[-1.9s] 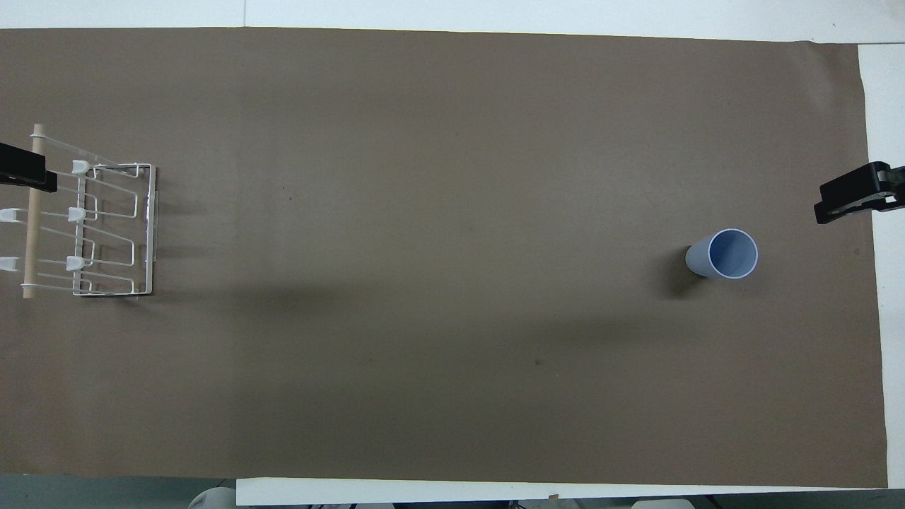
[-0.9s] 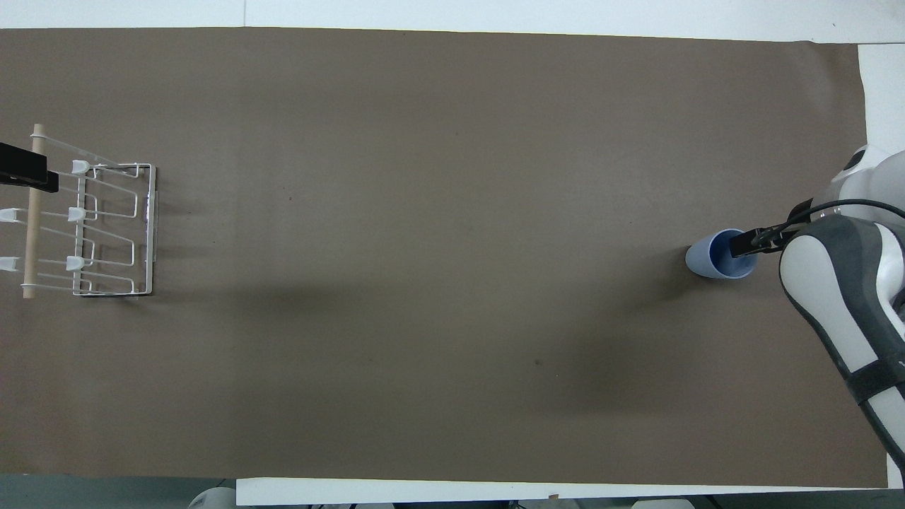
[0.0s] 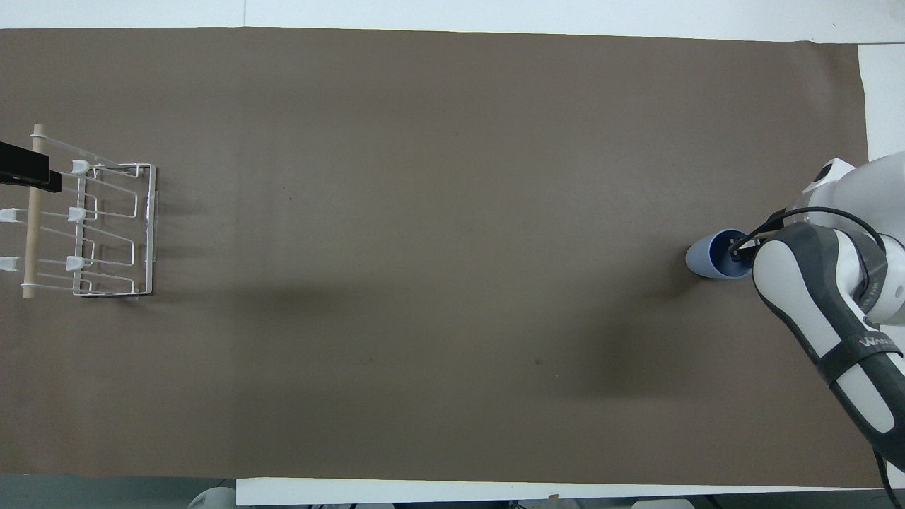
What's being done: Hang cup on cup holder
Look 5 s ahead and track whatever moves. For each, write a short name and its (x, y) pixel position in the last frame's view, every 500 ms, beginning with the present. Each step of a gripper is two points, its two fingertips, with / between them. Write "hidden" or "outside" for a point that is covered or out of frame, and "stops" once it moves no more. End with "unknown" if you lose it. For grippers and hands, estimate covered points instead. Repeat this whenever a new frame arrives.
blue plastic cup: (723, 255) (704, 242) (571, 221) (426, 208) (356, 206) (351, 204) (351, 204) (351, 204) (351, 204) (352, 202) (343, 202)
robot's left gripper: (50, 182)/outside (50, 182)/outside (42, 183)/outside (48, 194)/outside (174, 196)/(119, 245) (261, 160)/(247, 232) (305, 164)/(302, 238) (320, 158)/(323, 231) (346, 166)/(349, 233) (355, 172)/(357, 228) (353, 171)/(356, 228)
robot's right gripper: (741, 251)/(729, 253) (718, 241)/(715, 242) (575, 227)/(573, 226) (426, 220)/(424, 218) (368, 224)/(367, 222) (365, 224)/(364, 223) (366, 224)/(364, 222) (366, 224)/(364, 222) (366, 224)/(365, 222) (368, 222)/(366, 220) (380, 219)/(364, 196)

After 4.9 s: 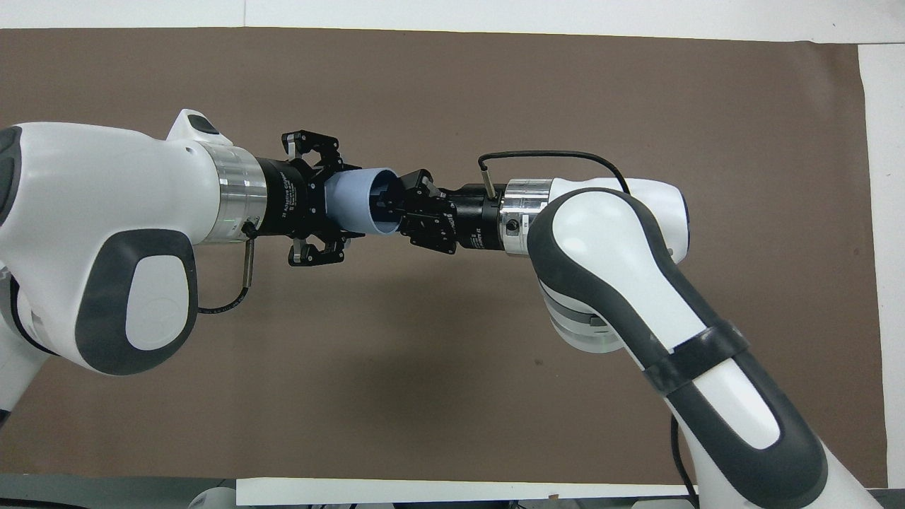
blue plastic cup: (351, 202) (312, 203) (194, 201) hidden hidden (36, 135) (51, 148) (57, 151) hidden hidden (110, 180)
robot's left gripper: (353, 171)/(356, 228) (312, 175)/(312, 229) (175, 171)/(168, 223) (55, 141)/(49, 194) (24, 109)/(8, 158) (35, 109)/(20, 158) (49, 125)/(36, 172) (56, 129)/(42, 174) (61, 123)/(43, 179) (51, 95)/(33, 155) (39, 93)/(13, 156)
robot's right gripper: (375, 220)/(365, 205) (453, 212)/(424, 177) (634, 205)/(584, 199) (774, 196)/(708, 197) outside/(828, 202) outside/(840, 206) outside/(850, 209) outside/(845, 215) stops

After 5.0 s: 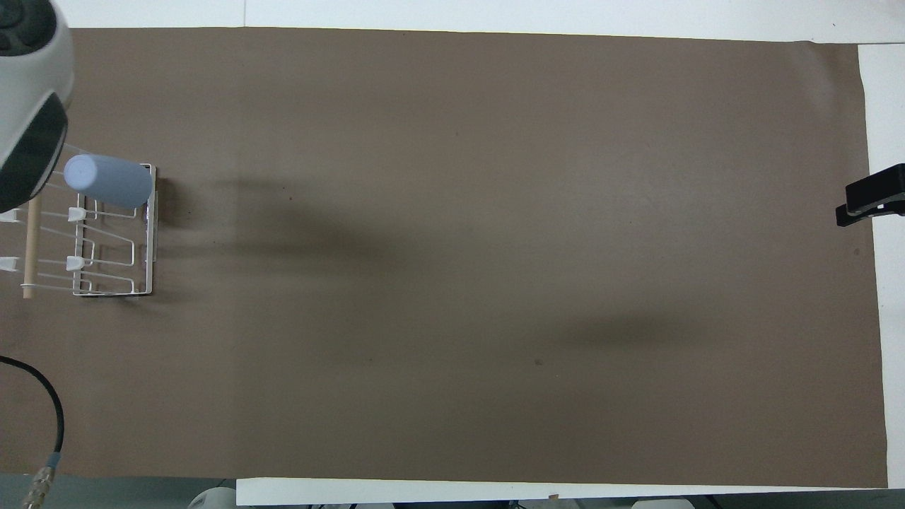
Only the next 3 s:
robot's left gripper: (37, 91)/(12, 154) (69, 125)/(27, 184) (102, 155)/(34, 187) (72, 175)/outside (57, 166)/outside (62, 168)/outside (76, 177)/outside

